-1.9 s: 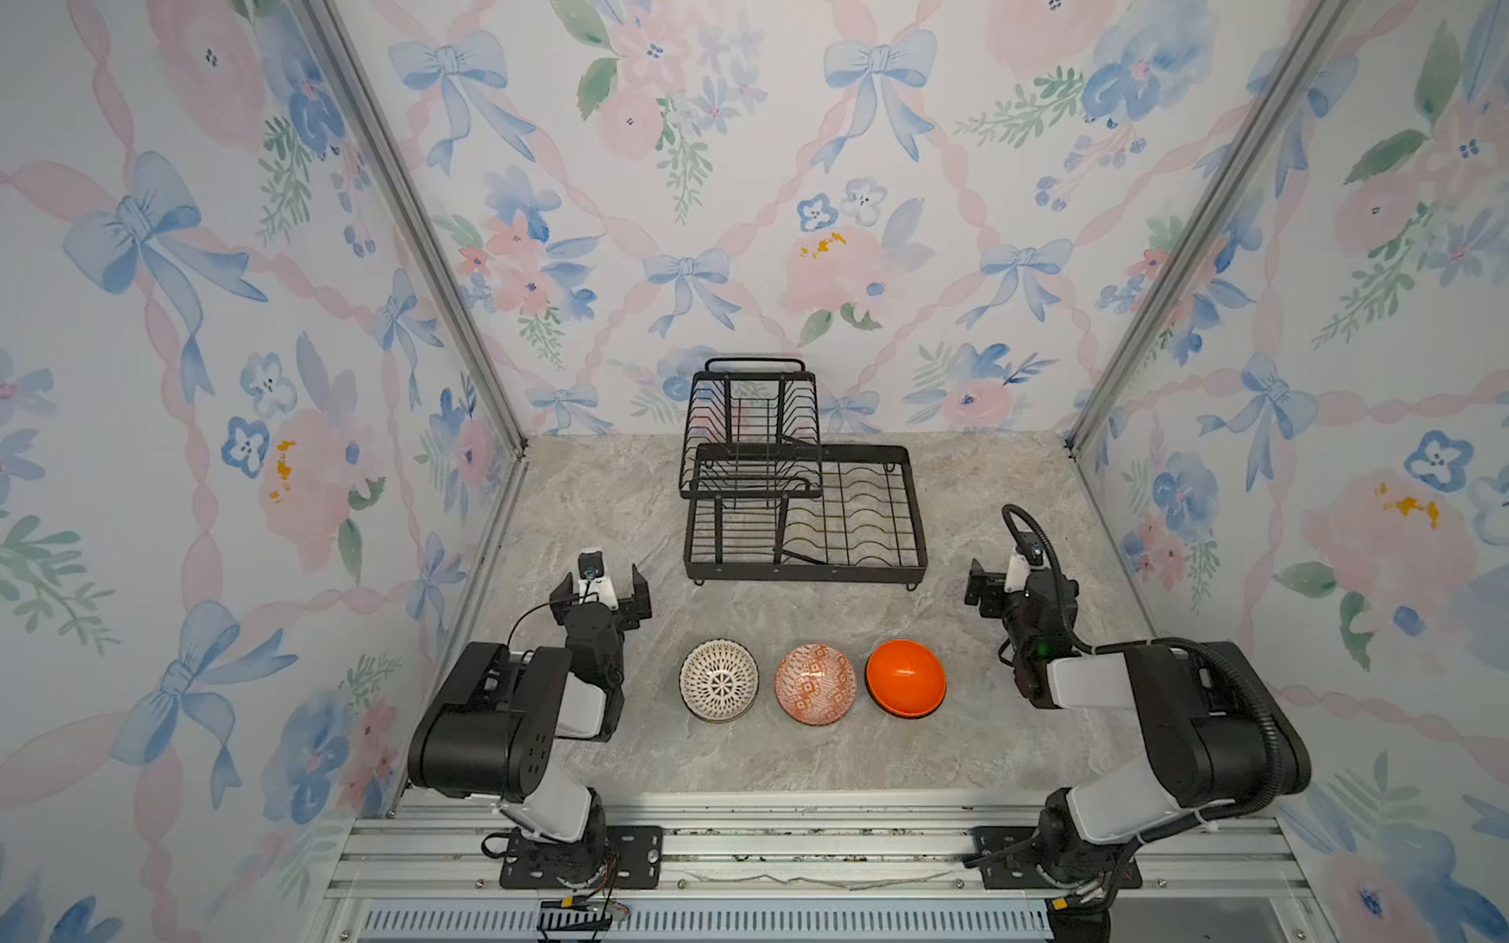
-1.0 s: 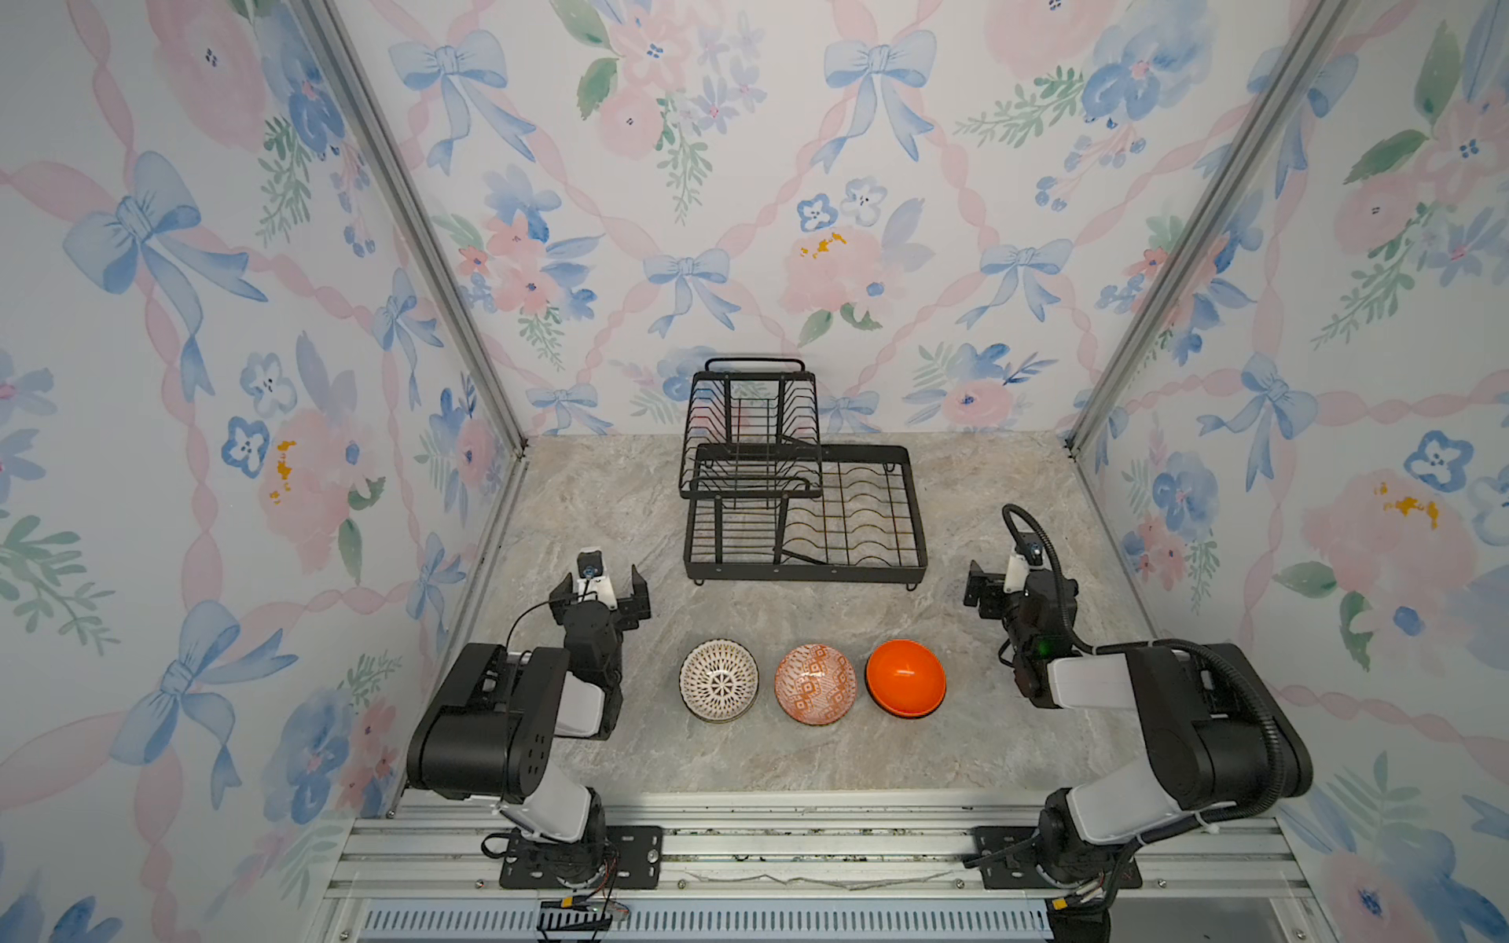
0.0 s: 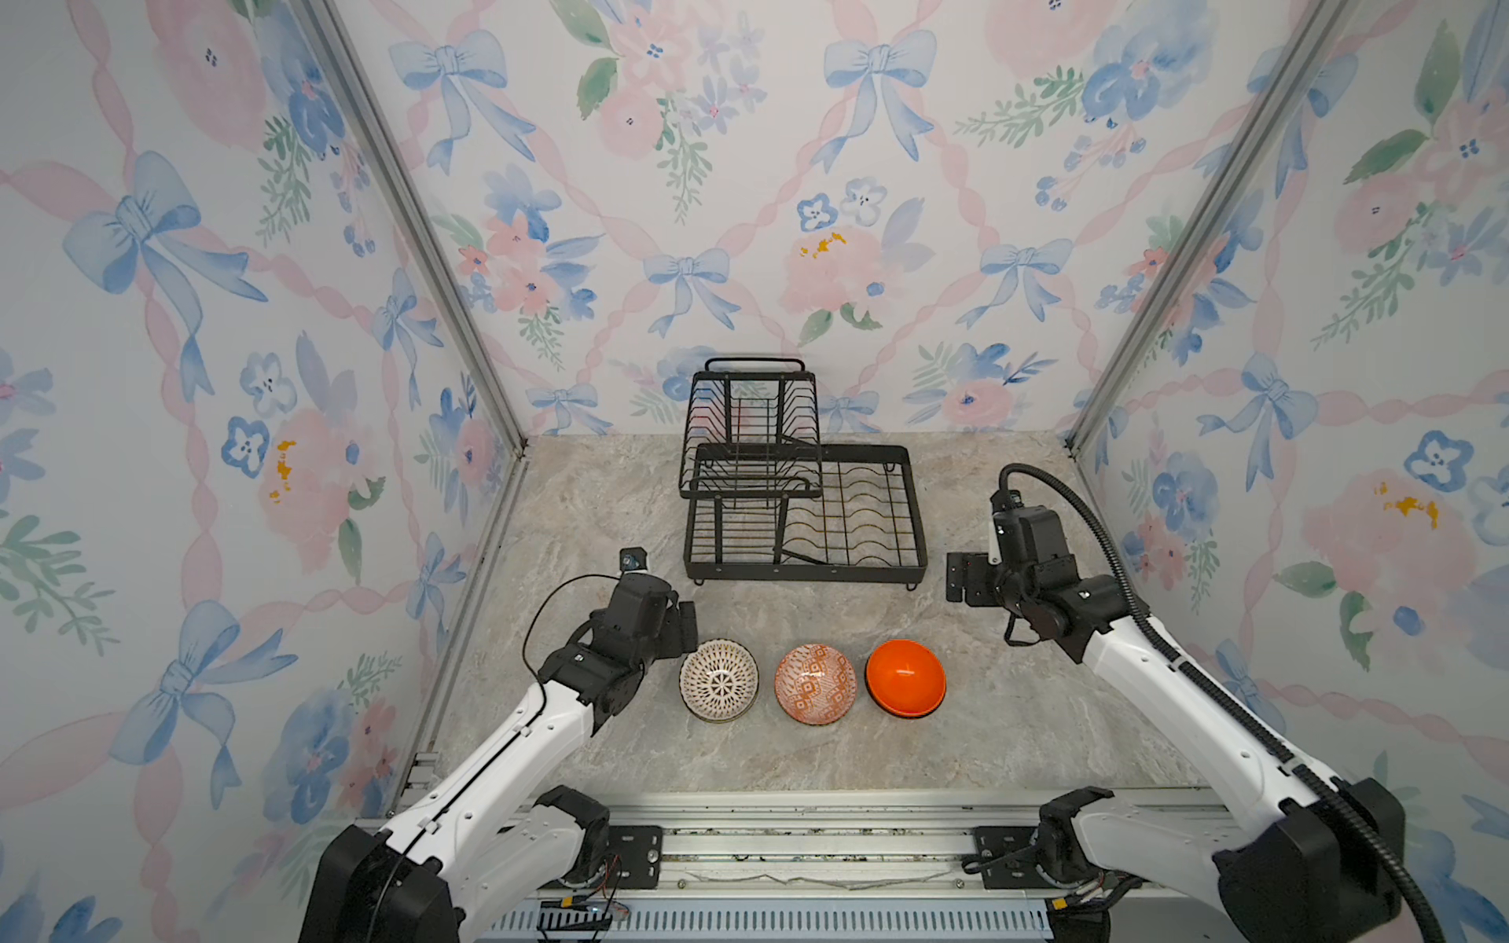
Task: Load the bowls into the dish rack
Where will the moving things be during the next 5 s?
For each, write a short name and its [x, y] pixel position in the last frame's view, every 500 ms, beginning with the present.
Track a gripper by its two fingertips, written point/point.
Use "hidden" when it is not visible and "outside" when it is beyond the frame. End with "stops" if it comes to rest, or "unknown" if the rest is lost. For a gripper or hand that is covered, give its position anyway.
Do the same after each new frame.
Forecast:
white lattice-patterned bowl: [719, 679] [719, 679] [719, 679] [724, 673] [726, 670] [727, 665] [728, 642] [737, 635] [736, 638] [721, 670] [721, 670]
left gripper: [641, 611]/[691, 622] [660, 639]/[696, 648] [679, 667]/[700, 674] [687, 667]/[702, 673] [691, 667]/[703, 671] [691, 661]/[703, 665] [691, 639]/[703, 644] [699, 632]/[713, 637] [700, 634]/[714, 639] [691, 654]/[710, 658] [687, 662]/[713, 668]
right gripper: [950, 571]/[1000, 571] [950, 579]/[1000, 578] [950, 587]/[1000, 585] [950, 589]/[1000, 586] [950, 593]/[1000, 590] [950, 596]/[999, 594] [948, 594]/[996, 592] [915, 586]/[944, 606] [871, 595]/[901, 620] [836, 608]/[867, 634] [855, 600]/[888, 626]

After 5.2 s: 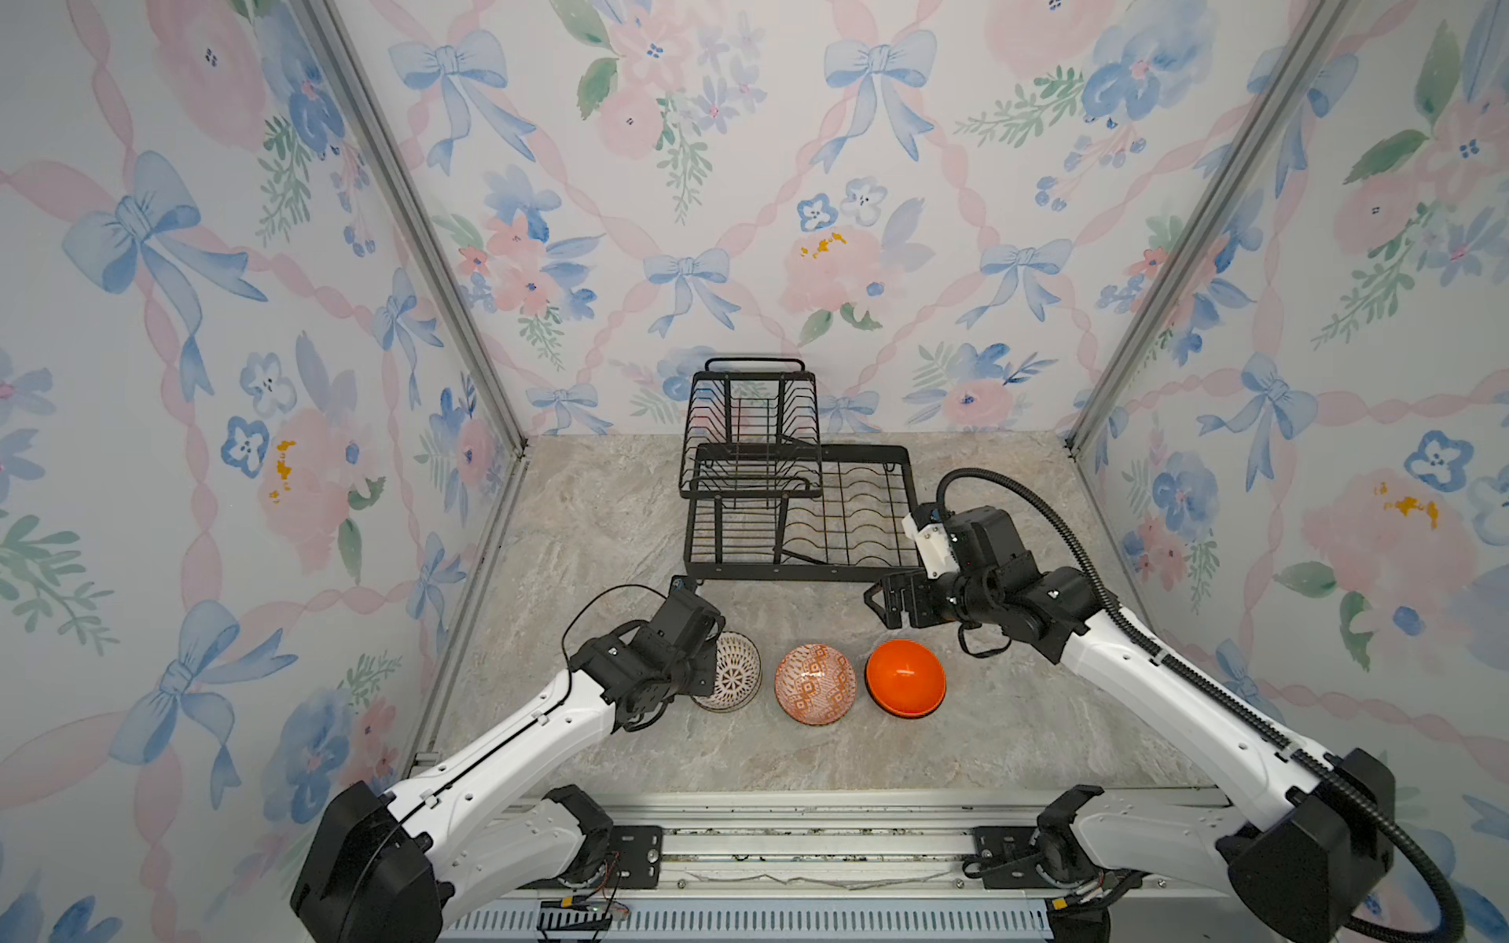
white lattice-patterned bowl: [721, 670] [721, 670] [721, 670] [724, 667] hidden hidden [712, 610] [713, 632] [717, 627] [729, 620] [740, 616]
left gripper: [686, 665]/[714, 672] [724, 660]/[766, 665] [743, 667]/[769, 674] [756, 663]/[769, 668] [757, 646]/[769, 651] [746, 616]/[756, 622] [723, 599]/[732, 609] [710, 611]/[719, 620] [705, 608]/[714, 617] [710, 602]/[720, 611] [716, 596]/[728, 605]
right gripper: [863, 596]/[896, 622] [889, 589]/[920, 620] [898, 596]/[929, 629] [903, 596]/[934, 631] [907, 598]/[938, 633] [896, 605]/[929, 645] [860, 622]/[891, 670] [806, 644]/[833, 697] [772, 657]/[796, 707] [769, 643]/[787, 690] [768, 631]/[781, 671]

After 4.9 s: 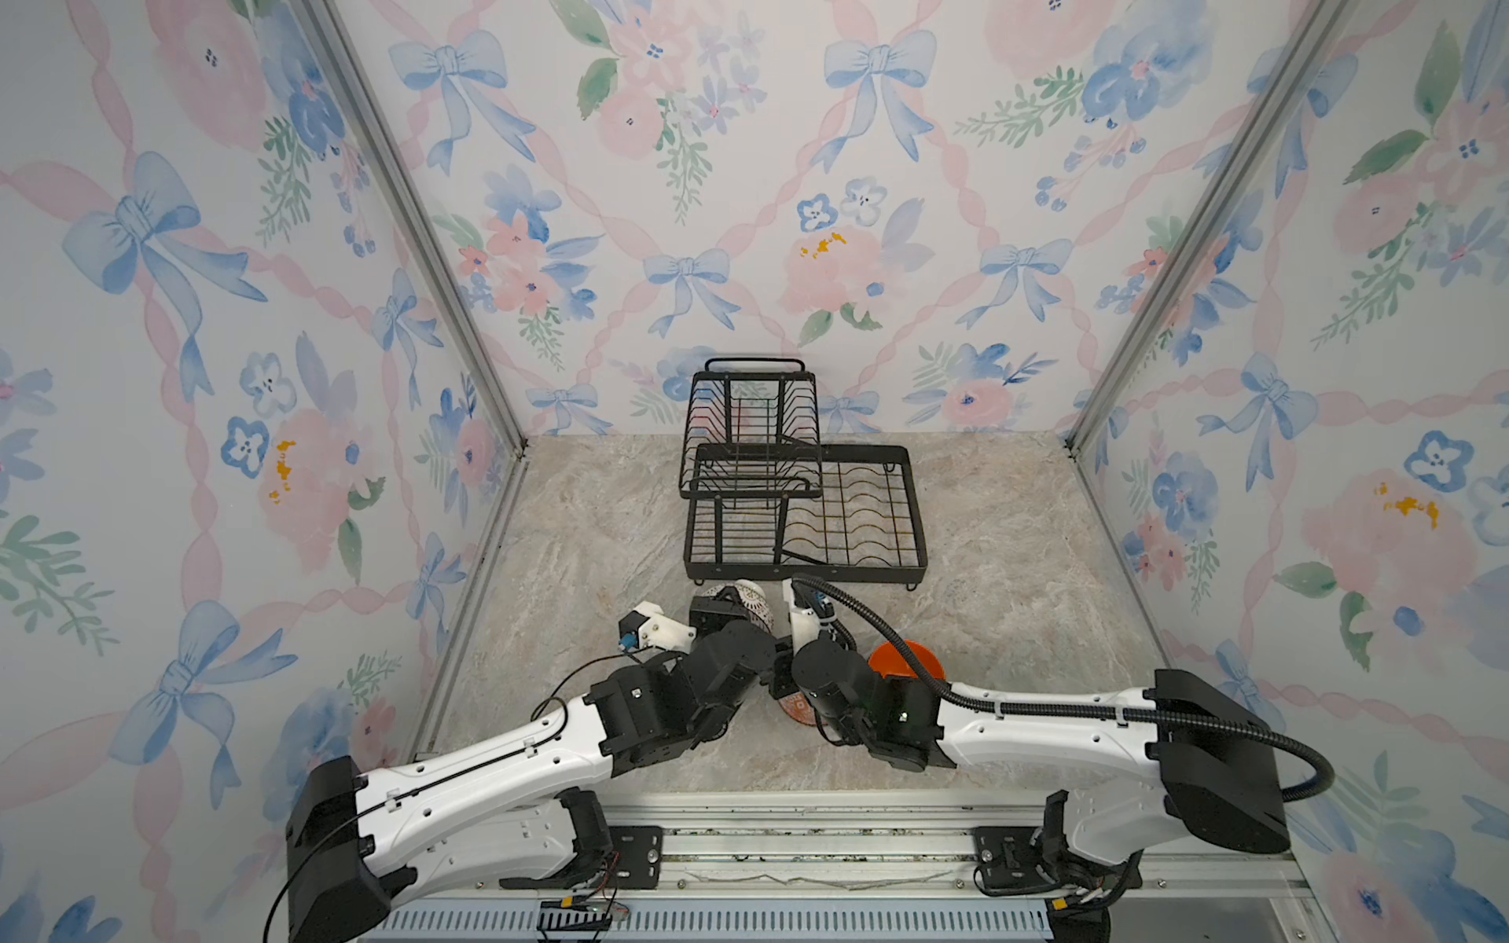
white lattice-patterned bowl: [738, 615] [750, 619] [758, 624] [834, 591] [897, 533] [878, 482] [865, 473] [844, 472] [828, 473] [817, 475] [806, 476]
left gripper: [714, 596]/[724, 606] [722, 594]/[743, 600] [699, 587]/[736, 578] [702, 580]/[757, 574] [704, 584]/[761, 588] [671, 595]/[718, 600] [666, 602]/[713, 609] stops
right gripper: [766, 632]/[780, 677] [774, 628]/[782, 649] [785, 625]/[790, 638] [863, 597]/[867, 609] [923, 543]/[928, 554] [894, 492]/[902, 501] [864, 485]/[873, 492] [841, 481]/[851, 488] [828, 483]/[837, 490] [818, 486]/[828, 493] [809, 489]/[819, 496]

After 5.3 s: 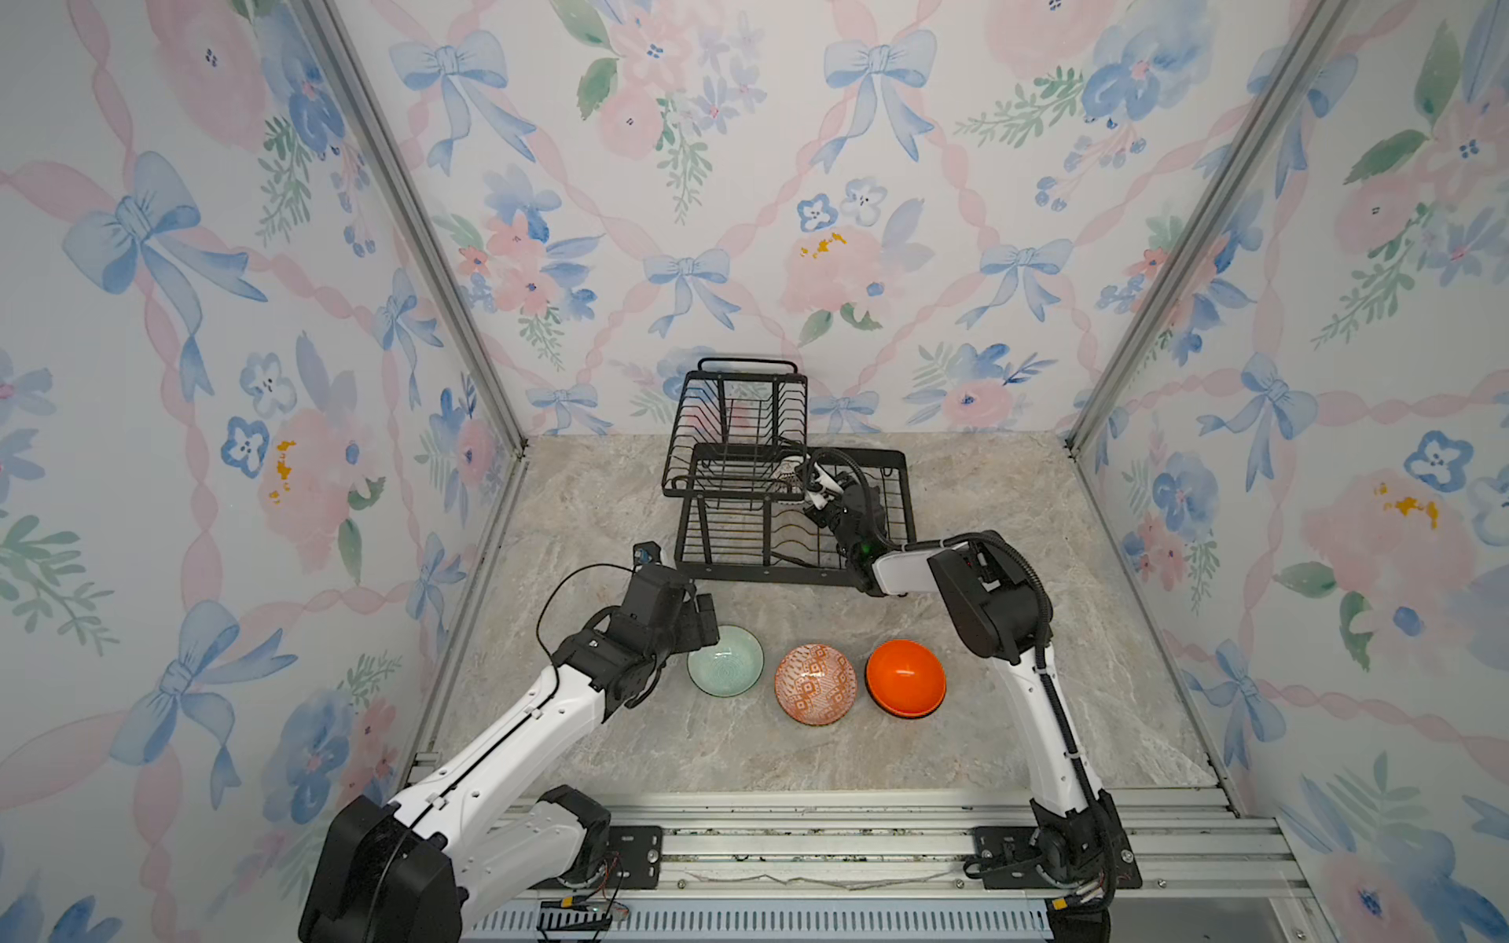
left gripper: [665, 606]/[712, 613] [665, 608]/[712, 615] [662, 611]/[709, 618] [679, 618]/[727, 626] [721, 629]/[768, 637] [766, 641]/[814, 651] [843, 665]/[878, 678] [864, 671]/[887, 684] stops
right gripper: [804, 490]/[814, 497] [802, 493]/[814, 500] [800, 485]/[812, 507] [826, 499]/[843, 524] [883, 539]/[912, 551] [941, 582]/[983, 582] [978, 612]/[1017, 614] stops

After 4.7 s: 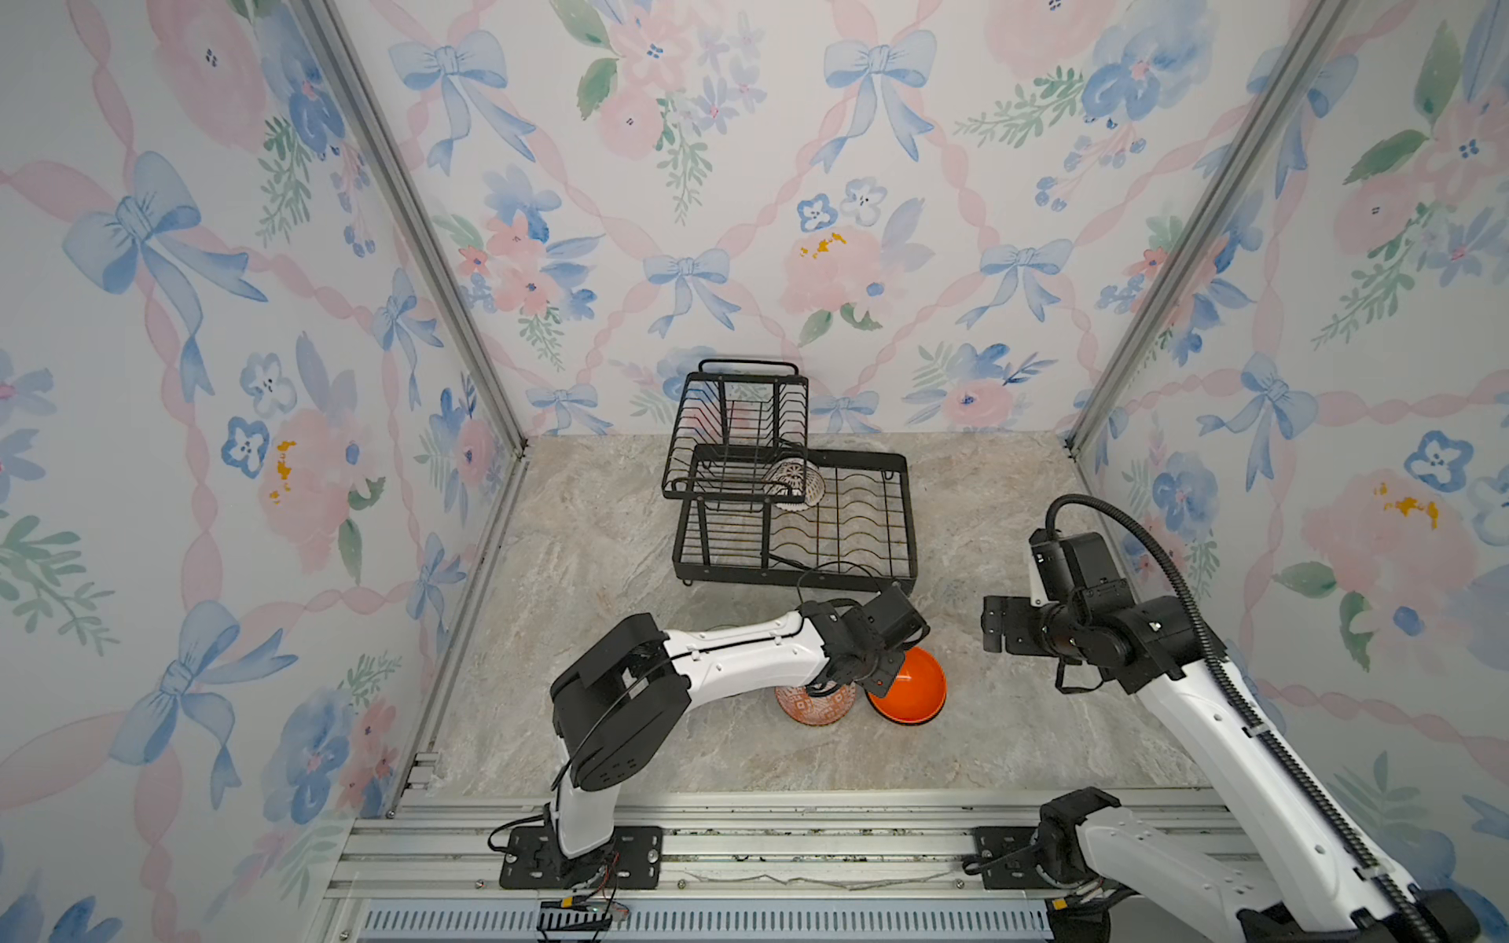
solid orange bowl: [905, 684] [908, 681] [917, 658] [912, 602] [912, 587] [913, 585] [920, 573] [912, 552] [887, 508] [875, 486] [866, 469]
left gripper: [870, 674]/[882, 681] [872, 672]/[884, 679] [882, 651]/[894, 658] [879, 608]/[891, 615] [879, 596]/[891, 603] [877, 592]/[891, 601] [853, 587]/[889, 601] [792, 604]/[837, 613] [741, 604]/[788, 611] [714, 601]/[761, 608] [692, 598]/[739, 605]
right gripper: [986, 620]/[1023, 622] [983, 618]/[1016, 627] [971, 613]/[995, 637] [951, 598]/[969, 628] [937, 584]/[952, 608] [941, 582]/[948, 594] [948, 575]/[955, 585] [938, 554]/[945, 563] [911, 517]/[918, 524] [894, 497]/[901, 504] [880, 482]/[887, 489]

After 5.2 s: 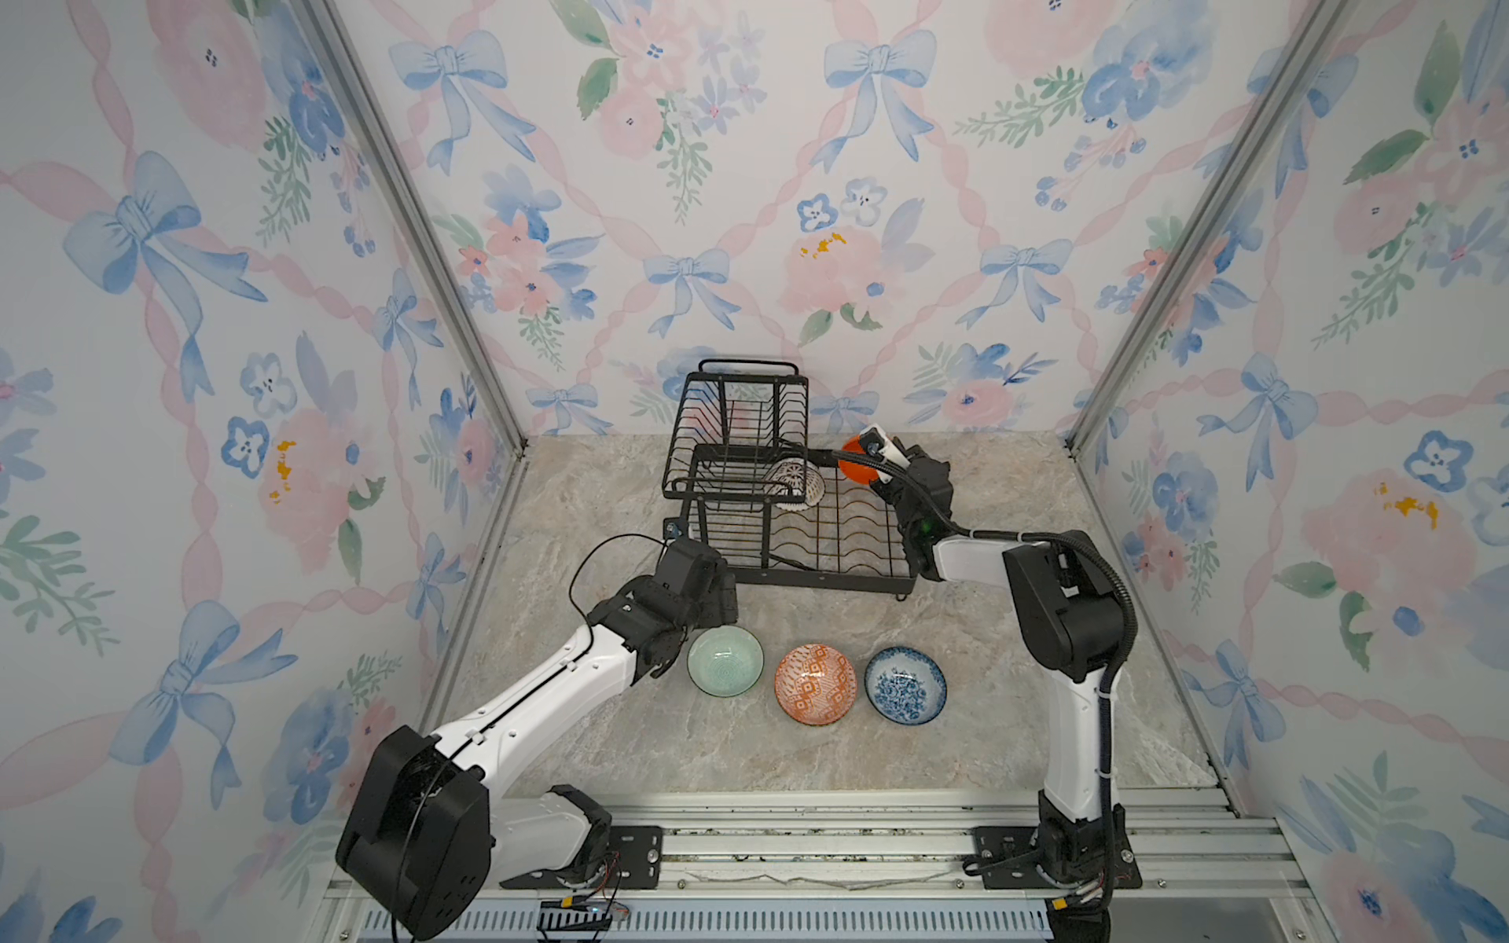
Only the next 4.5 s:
right gripper: [875, 476]/[882, 483] [867, 482]/[874, 489] [865, 487]/[872, 494] [863, 491]/[870, 498] [863, 493]/[870, 500] [863, 496]/[870, 503] stops

